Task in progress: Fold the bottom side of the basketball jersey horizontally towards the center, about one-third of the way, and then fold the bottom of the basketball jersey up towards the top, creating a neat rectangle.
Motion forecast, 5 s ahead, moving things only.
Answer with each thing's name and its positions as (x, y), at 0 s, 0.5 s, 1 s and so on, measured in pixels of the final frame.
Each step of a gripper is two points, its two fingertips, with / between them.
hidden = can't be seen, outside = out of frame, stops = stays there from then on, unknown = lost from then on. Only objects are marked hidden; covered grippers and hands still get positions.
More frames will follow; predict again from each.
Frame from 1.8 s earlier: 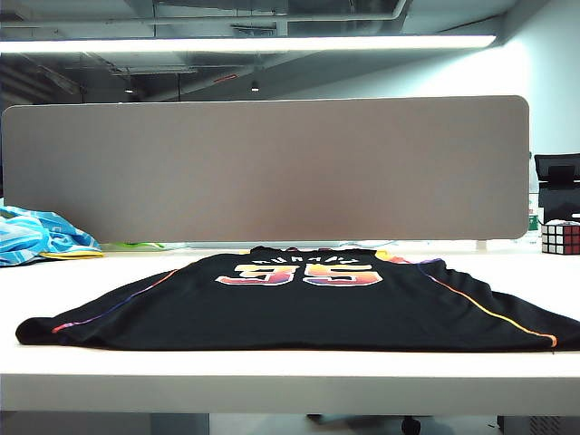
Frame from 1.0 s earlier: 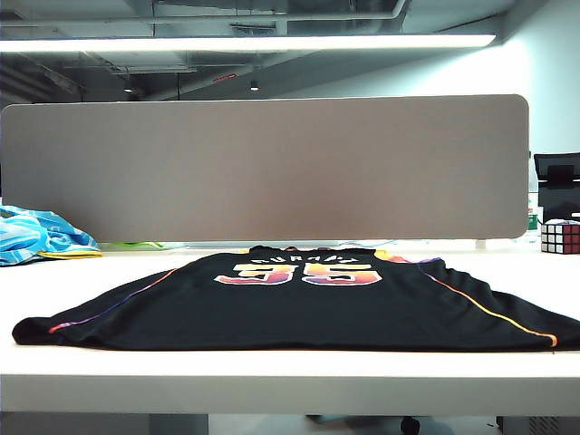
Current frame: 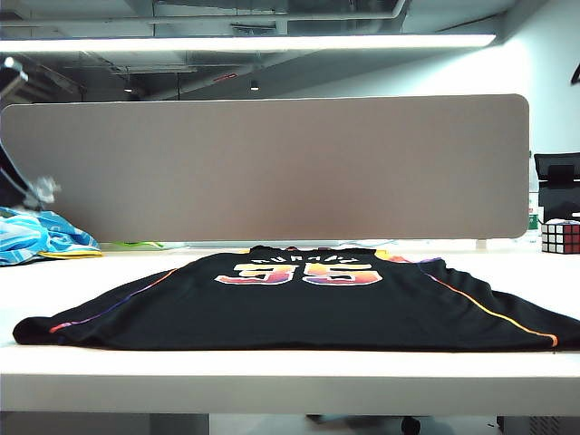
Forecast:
black basketball jersey: (304, 303) (304, 303) (304, 303) (304, 303) (304, 303) (304, 303) (305, 303) (300, 301) (293, 265) (293, 249) (297, 279)
robot's left gripper: (41, 213)/(43, 212) (22, 296)/(63, 260) (21, 315)/(67, 281) (23, 327)/(72, 294) (7, 341)/(58, 310) (38, 349)/(84, 315) (58, 350)/(103, 318) (71, 342)/(73, 340) outside (12, 144)/(15, 142) (143, 198)/(145, 196)
robot's right gripper: outside (567, 266)/outside (569, 299)/outside (566, 307)/outside (565, 306)/outside (554, 307)/outside (526, 309)/(575, 337) (553, 318)/(555, 319) outside outside (495, 200)/(497, 201)

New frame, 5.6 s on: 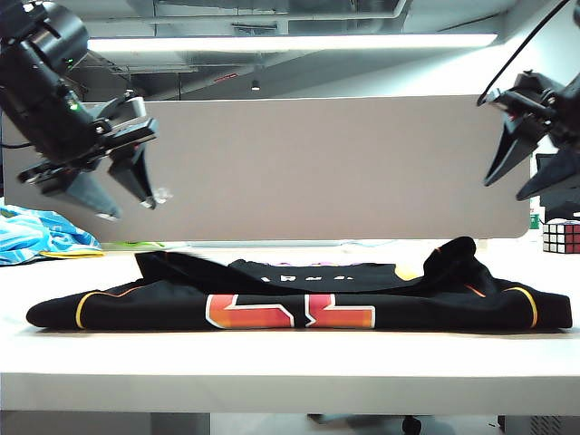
black basketball jersey: (302, 294) (302, 294) (302, 294) (302, 294) (302, 294) (300, 290) (307, 263) (298, 273) (297, 281) stops
robot's left gripper: (122, 218)/(155, 208) (52, 297)/(98, 283) (41, 334)/(88, 317) (52, 330)/(98, 312) (61, 327)/(106, 309) (52, 283)/(55, 281) (100, 159)/(102, 158) (147, 201)/(169, 194) (132, 132)/(162, 122) (68, 16)/(69, 16) outside
robot's right gripper: (488, 184)/(520, 197) (539, 213)/(578, 233) (544, 276)/outside (531, 266)/outside (492, 295)/(537, 330) (545, 268)/(548, 270) (537, 155)/(539, 157) (439, 185)/(474, 206) (460, 104)/(492, 128) outside outside

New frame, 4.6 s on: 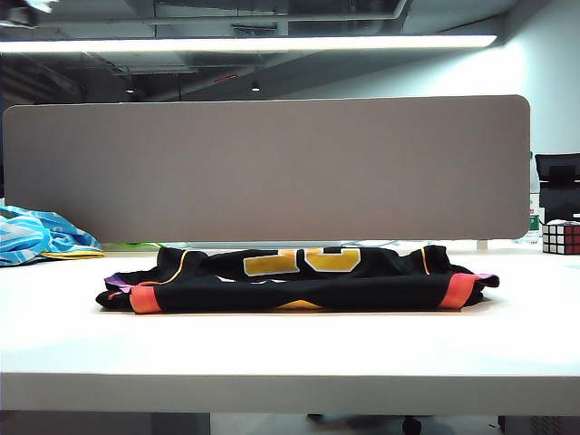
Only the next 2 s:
robot's left gripper: (33, 19)/(34, 19) outside outside outside outside

